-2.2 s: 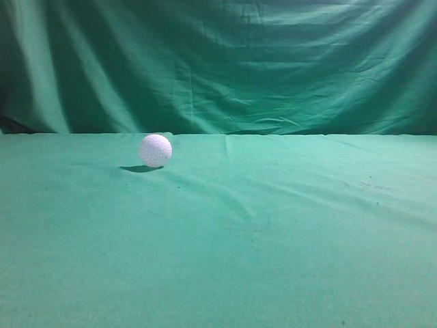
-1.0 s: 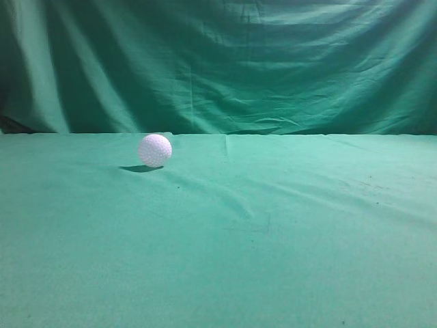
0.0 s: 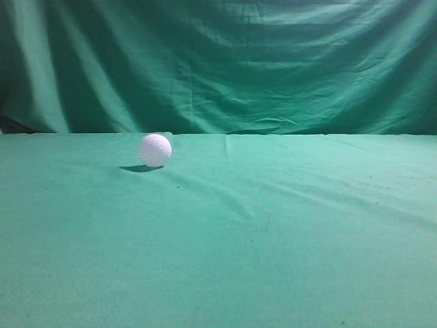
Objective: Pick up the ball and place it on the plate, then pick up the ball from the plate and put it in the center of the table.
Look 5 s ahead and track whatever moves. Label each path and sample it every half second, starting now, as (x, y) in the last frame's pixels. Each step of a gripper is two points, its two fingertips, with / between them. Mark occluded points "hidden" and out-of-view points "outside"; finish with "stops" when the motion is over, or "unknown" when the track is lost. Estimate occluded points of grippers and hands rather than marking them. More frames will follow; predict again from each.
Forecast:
white dimpled ball: (155, 150) (155, 150) (155, 150) (155, 150) (155, 150) (155, 150) (155, 150) (155, 150) (156, 150) (154, 139) (126, 44)
left gripper: outside outside outside outside (70, 62)/(80, 58) (136, 80)/(146, 77) (131, 100)/(181, 97) (137, 129)/(191, 129) (147, 149)/(186, 153) (149, 141)/(175, 145) (122, 47)/(150, 49)

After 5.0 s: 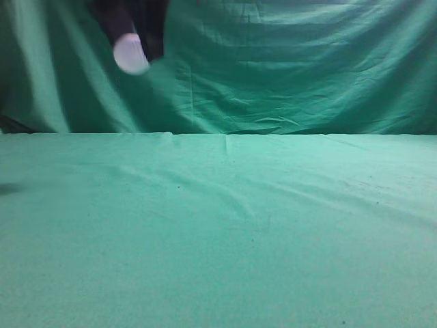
white dimpled ball: (132, 53) hidden hidden hidden hidden hidden (76, 172) (148, 178) (281, 188) (353, 190) (357, 186)
left gripper: (127, 57)/(156, 59) outside outside outside outside outside (19, 6)/(29, 6) outside outside outside outside

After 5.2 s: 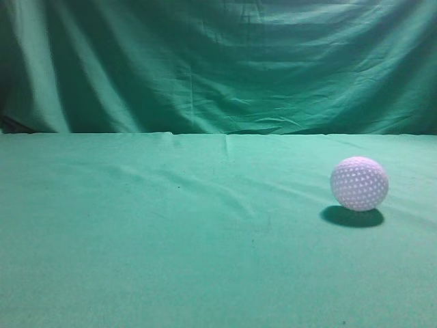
white dimpled ball: (359, 184) (358, 183) (358, 182) (358, 182) (358, 182) (358, 182) (358, 182) (308, 115) (242, 125) (175, 138) (136, 147)
right gripper: outside outside outside outside (385, 109)/(413, 108) (329, 163)/(391, 156) (328, 203)/(382, 192) (283, 130)/(321, 131) (220, 140)/(256, 139) (156, 154)/(191, 150) (117, 162)/(152, 157)

